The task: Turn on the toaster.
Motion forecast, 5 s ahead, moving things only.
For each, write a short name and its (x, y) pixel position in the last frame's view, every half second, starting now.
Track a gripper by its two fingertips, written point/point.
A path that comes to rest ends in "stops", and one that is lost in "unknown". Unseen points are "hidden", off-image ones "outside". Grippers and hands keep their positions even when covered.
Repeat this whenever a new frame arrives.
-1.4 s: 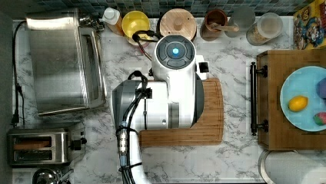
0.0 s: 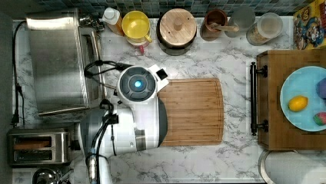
gripper: (137, 97)/(133, 96) (120, 107)/(115, 107) (110, 114)/(105, 114) (97, 127)/(92, 129) (84, 139)/(79, 140) (81, 151)/(76, 152) (82, 147)/(78, 148) (79, 144)/(74, 146) (79, 143)/(74, 144) (83, 143)/(78, 144) (85, 141)/(81, 141)

